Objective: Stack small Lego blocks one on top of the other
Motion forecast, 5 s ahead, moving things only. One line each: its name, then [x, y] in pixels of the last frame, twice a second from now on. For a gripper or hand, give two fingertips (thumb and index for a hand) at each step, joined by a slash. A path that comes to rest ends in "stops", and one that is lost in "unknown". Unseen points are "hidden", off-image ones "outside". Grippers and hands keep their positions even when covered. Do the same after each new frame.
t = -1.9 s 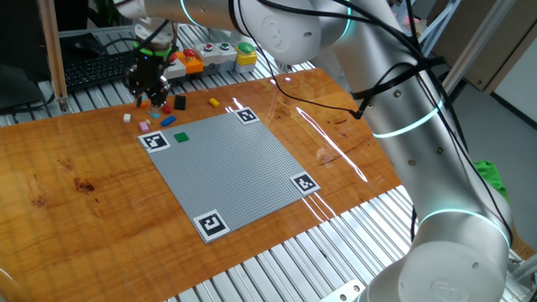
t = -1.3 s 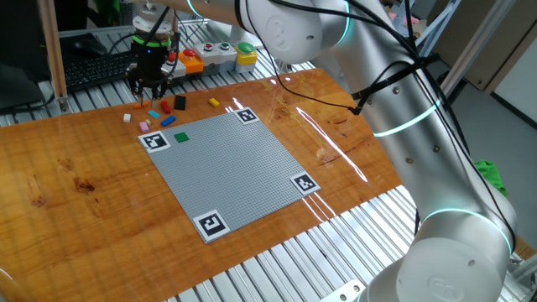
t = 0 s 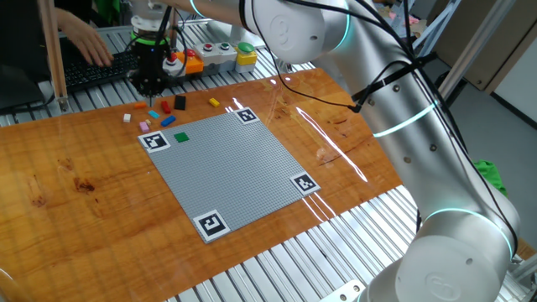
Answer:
orange Lego piece: [140, 105] [140, 105] [152, 106] [176, 111] [184, 114] [185, 115] [185, 115] [185, 115] hidden hidden hidden
black Lego plate: [180, 102] [180, 102] [180, 102] [180, 102] [180, 102] [189, 106] [202, 112] stops
gray baseplate with markers: [227, 169] [227, 169] [227, 169] [227, 169] [227, 169] [227, 169] [227, 169] [227, 169] [227, 169] [229, 172] [234, 180]
human hand: [112, 58]/[110, 65] [130, 83]/[128, 91] [153, 101]/[155, 107] [173, 105]/[180, 108] [177, 104]/[184, 109] [185, 103]/[196, 110] [197, 106]/[207, 113] [194, 112]/[203, 117] [194, 115]/[201, 122] [196, 119]/[201, 128] [194, 119]/[199, 129]

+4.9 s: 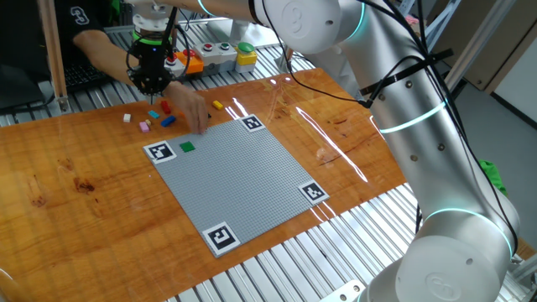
orange Lego piece: hidden [185, 115] [188, 116] [194, 117] stops
red Lego brick: [165, 107] [167, 107] [180, 116] [185, 116] stops
dark blue Lego brick: [168, 121] [168, 121] [169, 122] [169, 122] [169, 122] [169, 122] [176, 124] stops
light blue Lego piece: [154, 114] [154, 114] [154, 114] [154, 114] [154, 114] [154, 114] [154, 114] [154, 115] [165, 123] stops
human hand: [200, 122]/[205, 133] [170, 106]/[176, 114] [174, 109]/[180, 116] [182, 108]/[190, 115] [187, 112]/[194, 121] [169, 112]/[175, 117] [178, 120]/[183, 128] [154, 101]/[152, 110] [162, 113]/[158, 122] [145, 112]/[140, 121] [137, 116]/[132, 122]

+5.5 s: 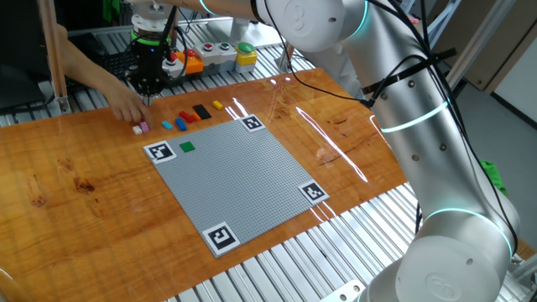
human hand: [151, 123]/[143, 122] [155, 129]/[145, 128] [153, 128]/[148, 130] [153, 126]/[148, 131] [142, 90]/[137, 95] [128, 46]/[122, 51] [111, 10]/[107, 15] [89, 11]/[92, 16] [82, 13]/[87, 20] stops
gripper: [148, 106]/[148, 106] [147, 106]/[147, 106] [147, 106]/[147, 106] [147, 106]/[147, 106] [147, 106]/[147, 106] [148, 106]/[148, 106] [150, 107]/[151, 107] [148, 109]/[156, 107] [147, 110]/[159, 107] [149, 109]/[155, 107] [148, 108]/[155, 107]

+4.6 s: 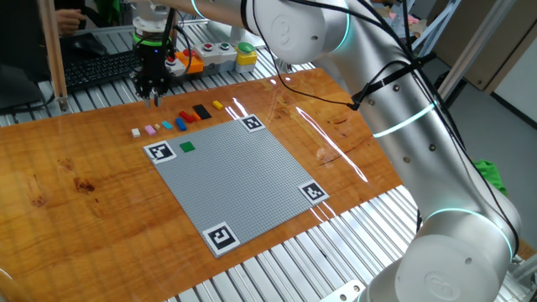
gripper: [149, 108]/[155, 107] [149, 108]/[155, 108] [150, 109]/[157, 108] [148, 108]/[155, 107] [157, 105]/[163, 103] [169, 102]/[174, 100] [180, 101]/[185, 99] [187, 103]/[191, 101] stops

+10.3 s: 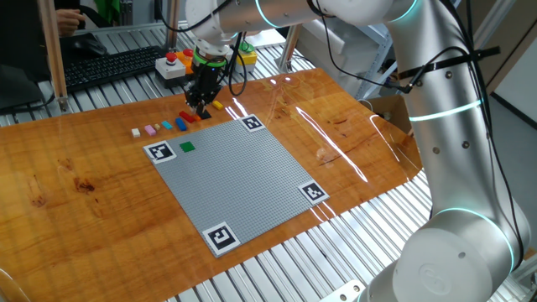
gripper: [194, 114]/[199, 113] [195, 117]/[200, 115] [194, 118]/[200, 116] [195, 118]/[199, 117] [195, 118]/[199, 117] [195, 118]/[199, 117] [195, 118]/[199, 117] [195, 115]/[196, 115] [195, 115]/[197, 114] [191, 120]/[193, 120] [186, 126]/[188, 126]

